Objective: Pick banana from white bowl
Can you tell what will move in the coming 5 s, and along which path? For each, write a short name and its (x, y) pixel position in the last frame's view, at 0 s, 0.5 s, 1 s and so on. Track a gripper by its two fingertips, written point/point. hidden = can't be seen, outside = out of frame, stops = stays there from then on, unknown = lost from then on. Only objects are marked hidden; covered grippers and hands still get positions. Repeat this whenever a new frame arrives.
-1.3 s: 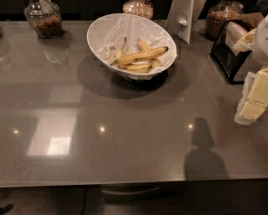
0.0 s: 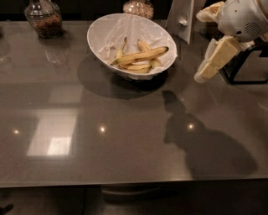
robot gripper: (198, 80)/(198, 16) (179, 68)/(179, 11) (160, 55)/(161, 5) (153, 56)/(154, 9) (147, 58)/(147, 18) (144, 59)/(144, 29) (144, 59)/(143, 34) (140, 61)/(140, 39) (137, 63)/(137, 45) (135, 64)/(138, 48) (134, 64)/(138, 50)

